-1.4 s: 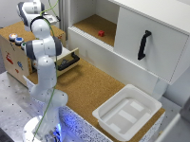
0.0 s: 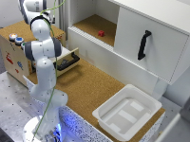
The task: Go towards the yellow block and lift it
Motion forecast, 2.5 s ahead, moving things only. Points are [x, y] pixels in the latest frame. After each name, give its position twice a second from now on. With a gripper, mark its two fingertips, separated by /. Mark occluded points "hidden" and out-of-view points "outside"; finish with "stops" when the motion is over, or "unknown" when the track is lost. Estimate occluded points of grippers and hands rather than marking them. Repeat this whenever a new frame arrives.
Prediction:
gripper: [46, 29]/[35, 29] [45, 32]/[36, 29] [43, 35]/[36, 31] [43, 37]/[36, 33] [42, 37]/[37, 34] [43, 35]/[40, 34]

